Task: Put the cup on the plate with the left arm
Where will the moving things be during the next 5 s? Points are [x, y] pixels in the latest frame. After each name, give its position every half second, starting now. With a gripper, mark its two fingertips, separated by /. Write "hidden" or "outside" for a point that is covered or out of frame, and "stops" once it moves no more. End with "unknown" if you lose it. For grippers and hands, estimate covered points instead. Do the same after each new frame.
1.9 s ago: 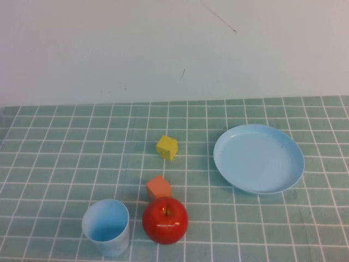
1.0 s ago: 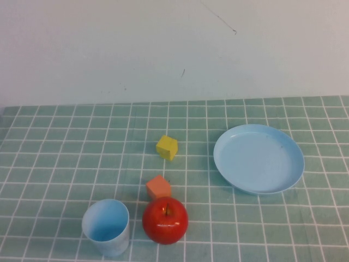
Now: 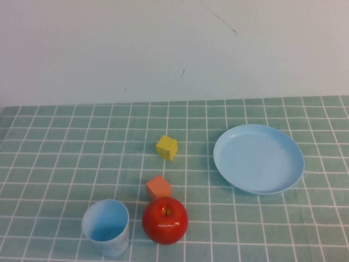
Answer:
light blue cup: [106, 228] [106, 228] [106, 228] [106, 228] [106, 228] [107, 228] [122, 214] [173, 141] [216, 120] [247, 141] [257, 149]
red apple: [165, 221] [165, 221] [165, 221] [165, 221] [165, 221] [165, 221] [170, 219] [206, 222] hidden hidden [228, 261]
robot's left gripper: outside outside [46, 148]/[46, 148] [90, 181]/[90, 181] [78, 169]/[105, 178] [90, 213]/[106, 219] [103, 215]/[103, 215] [158, 122]/[159, 122] [226, 112]/[227, 112] [242, 143]/[242, 144] [251, 150]/[252, 151]

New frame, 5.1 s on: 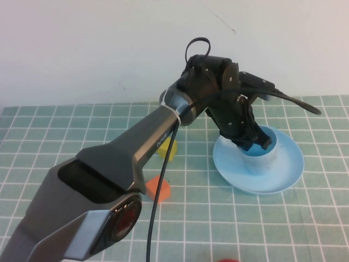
light blue cup: [258, 150] [264, 151] [269, 151] stops
red apple: [228, 261] [200, 253] stops
robot's left gripper: [250, 148]/[253, 150] [243, 138]/[260, 149] [245, 54]/[256, 61] outside outside outside outside outside outside outside outside

